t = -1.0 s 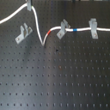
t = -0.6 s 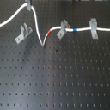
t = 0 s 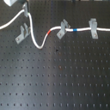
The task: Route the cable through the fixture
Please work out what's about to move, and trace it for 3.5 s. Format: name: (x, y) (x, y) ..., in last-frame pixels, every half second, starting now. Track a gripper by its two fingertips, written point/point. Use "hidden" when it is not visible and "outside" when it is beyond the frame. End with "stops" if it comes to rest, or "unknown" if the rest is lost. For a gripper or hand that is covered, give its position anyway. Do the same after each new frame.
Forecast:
white cable: (45, 41) (45, 35) (46, 33) (46, 33) (46, 33) (47, 33) (47, 32) (48, 30)
robot gripper: (26, 16)/(28, 14) (21, 16)/(23, 15) (20, 21)/(22, 19) (21, 22)/(22, 20) (21, 23)/(23, 22) (21, 25)/(23, 23) (19, 26)/(21, 24) (17, 29)/(19, 27)

